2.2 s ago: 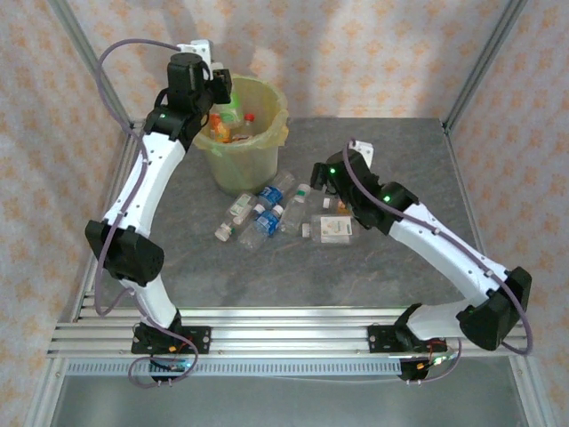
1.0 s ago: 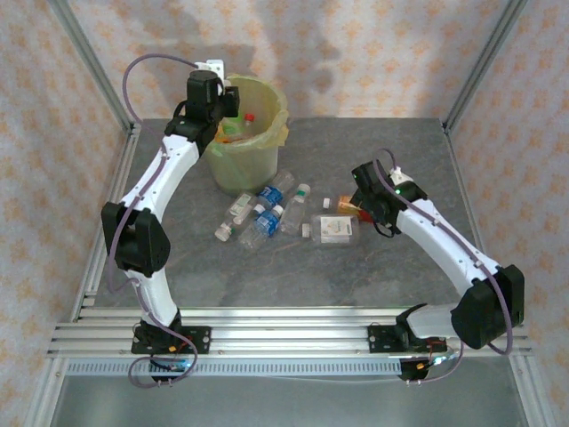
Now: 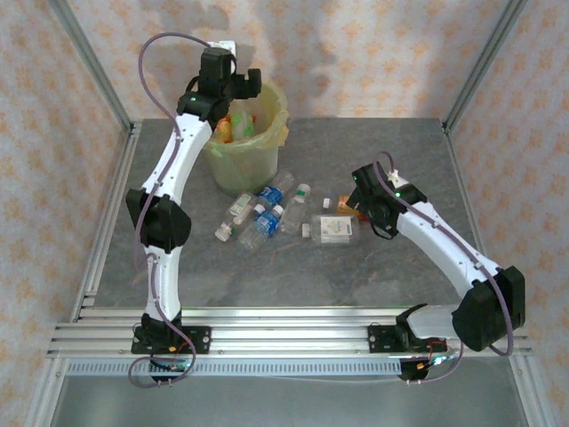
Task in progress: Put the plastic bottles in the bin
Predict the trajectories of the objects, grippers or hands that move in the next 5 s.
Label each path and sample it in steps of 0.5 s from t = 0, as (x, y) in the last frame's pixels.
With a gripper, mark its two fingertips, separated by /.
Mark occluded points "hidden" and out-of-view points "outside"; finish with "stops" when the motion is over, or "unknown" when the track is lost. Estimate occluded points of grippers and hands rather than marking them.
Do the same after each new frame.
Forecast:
slim clear bottle with white label: (236, 215) (236, 215) (236, 215) (236, 215) (236, 215) (236, 215) (230, 216) (224, 216) (218, 215) (202, 198) (190, 158)
robot's left gripper: (217, 76)/(251, 75) (187, 91)/(224, 84) (175, 171)/(211, 165) (208, 213)/(239, 214) (215, 212)/(245, 213) (218, 210)/(247, 210) (218, 210)/(243, 208) (208, 217)/(231, 211) (205, 215)/(223, 209) (196, 212)/(212, 205) (165, 159)/(184, 150)

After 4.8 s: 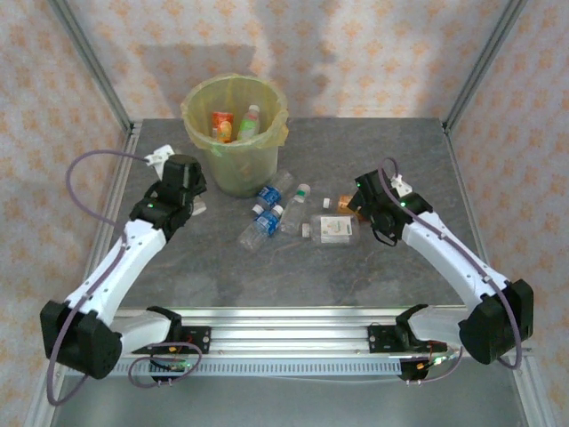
slim clear bottle with white label: (188, 181) (194, 122) (224, 96) (225, 110) (222, 126) (219, 138) stops
robot's left gripper: (173, 179)/(191, 171) (180, 116)/(200, 110) (215, 83)/(234, 83) (210, 98)/(230, 99) (203, 100)/(232, 102) (190, 111)/(228, 111) (212, 181)/(248, 187) (237, 212)/(267, 222) (245, 220)/(271, 232) (248, 220)/(269, 230) (244, 229)/(264, 237)
robot's right gripper: (361, 203)/(390, 223) (338, 202)/(368, 217) (323, 202)/(354, 215) (317, 204)/(348, 216) (317, 203)/(348, 216) (322, 197)/(353, 210) (333, 193)/(364, 208) (335, 194)/(365, 211) (334, 196)/(365, 212) stops

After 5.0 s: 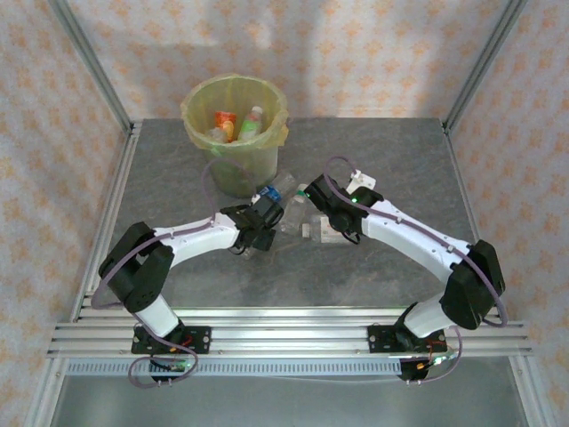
blue-label water bottle: (260, 233) (259, 234) (259, 236) (247, 187) (233, 127) (217, 79) (217, 91) (223, 106) (227, 119) stops
robot's left gripper: (244, 229)/(264, 237) (240, 232)/(266, 241) (244, 233)/(263, 240) (241, 212)/(261, 217) (222, 135)/(245, 136) (203, 81)/(224, 78) (200, 92)/(220, 89) (204, 104)/(227, 101) (199, 105)/(232, 101) (169, 85)/(207, 74) (186, 127)/(225, 122)
robot's right gripper: (334, 199)/(365, 215) (334, 198)/(365, 213) (334, 198)/(365, 213) (337, 196)/(368, 212) (340, 194)/(371, 212) (339, 193)/(369, 210) (339, 193)/(370, 210) (339, 193)/(369, 210) (338, 193)/(369, 210) (338, 194)/(369, 210) (345, 191)/(376, 209)

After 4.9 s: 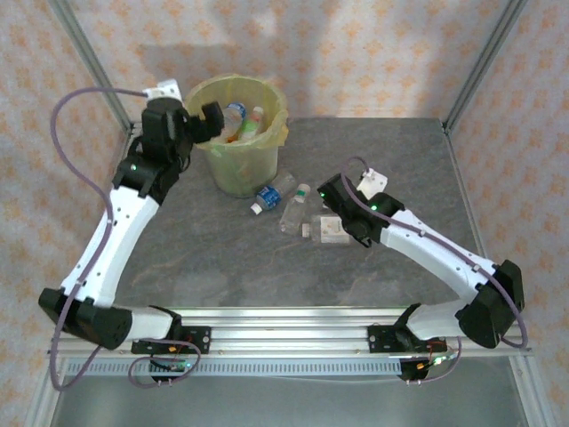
clear bottle with green neck band: (294, 210) hidden hidden hidden hidden hidden hidden hidden (306, 193) (303, 155) (260, 105)
robot's left gripper: (173, 116)/(211, 106) (225, 164)/(263, 171) (261, 196)/(293, 206) (271, 207)/(298, 214) (280, 210)/(302, 216) (278, 208)/(299, 214) (277, 211)/(299, 217) (281, 211)/(297, 215) (293, 197)/(310, 203) (293, 162)/(312, 168) (239, 101)/(260, 100)
robot's right gripper: (341, 193)/(372, 210) (356, 190)/(387, 210) (372, 190)/(401, 212) stops

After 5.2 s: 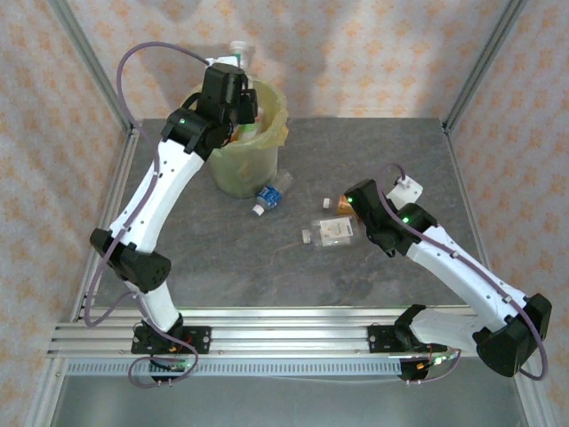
clear bottle with green neck band: (244, 85) (244, 106) (250, 122) (253, 133) stops
robot's left gripper: (226, 98)/(246, 97) (227, 113)/(246, 112) (226, 116)/(253, 114) (226, 116)/(253, 114) (222, 121)/(254, 122) (254, 167)/(289, 179) (261, 191)/(291, 204) (257, 190)/(284, 201) (259, 192)/(286, 202) (266, 191)/(289, 200) (268, 187)/(291, 195)
robot's right gripper: (372, 193)/(401, 215) (370, 194)/(399, 216) (370, 194)/(399, 216) (368, 195)/(398, 216) (366, 196)/(396, 217) (379, 196)/(408, 219) (387, 197)/(416, 221) stops

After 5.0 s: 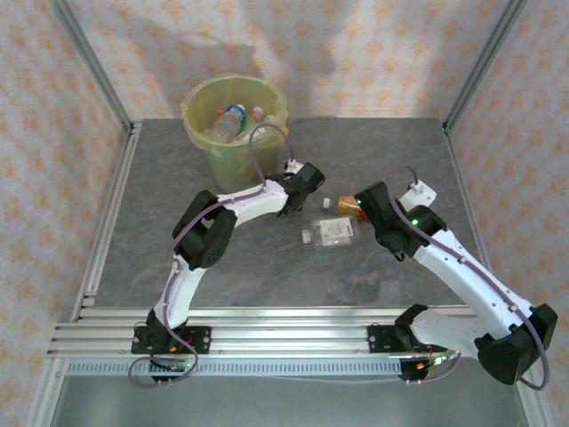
blue-label water bottle: hidden hidden (298, 188) (301, 188) (303, 187) (311, 151) hidden hidden hidden hidden (214, 112)
robot's left gripper: (268, 187)/(291, 195) (276, 185)/(300, 195) (283, 182)/(305, 191) (289, 184)/(305, 191) (292, 182)/(307, 189) (302, 143)/(321, 151) (250, 102)/(273, 107) (198, 76)/(220, 82) (199, 86)/(221, 97) (199, 86)/(225, 102) (201, 86)/(230, 99)

